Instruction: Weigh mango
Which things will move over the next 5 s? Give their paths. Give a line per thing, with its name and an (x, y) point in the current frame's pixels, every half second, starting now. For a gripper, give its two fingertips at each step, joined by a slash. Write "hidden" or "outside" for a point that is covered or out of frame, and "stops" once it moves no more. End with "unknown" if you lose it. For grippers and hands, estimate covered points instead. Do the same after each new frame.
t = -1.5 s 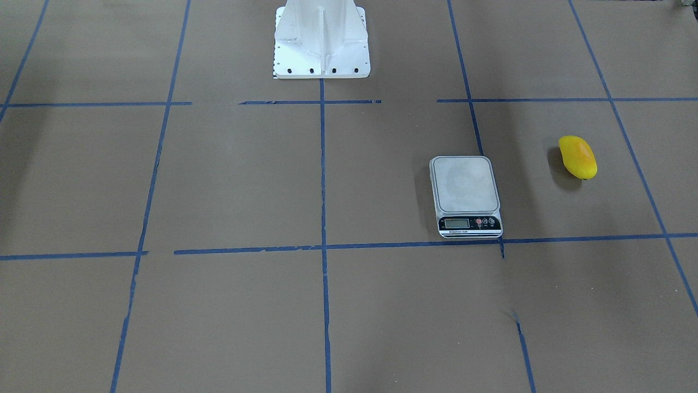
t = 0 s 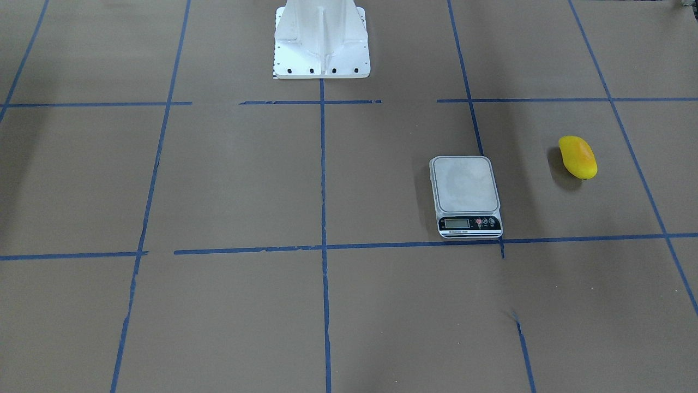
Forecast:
yellow mango: (578, 157) (578, 157) (578, 157) (578, 157) (573, 156) (556, 158) (512, 167) (478, 175) stops
robot's left gripper: outside (677, 153)/(641, 152) (616, 159)/(585, 158) (599, 160)/(569, 159) (587, 163)/(559, 161) (567, 161)/(546, 158) (514, 172)/(491, 170) (485, 183)/(461, 181) (481, 186)/(458, 184) (480, 185)/(453, 183) (487, 184)/(452, 180)

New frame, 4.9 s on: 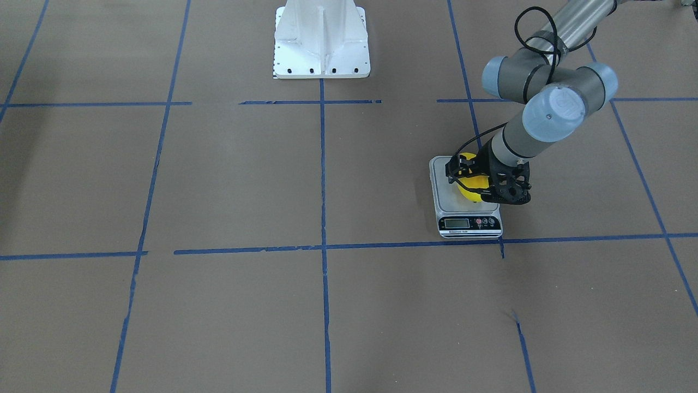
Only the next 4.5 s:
robot's left gripper: (486, 184)/(451, 180) (517, 180)/(479, 176) (654, 162)/(609, 159) outside outside outside outside outside outside outside

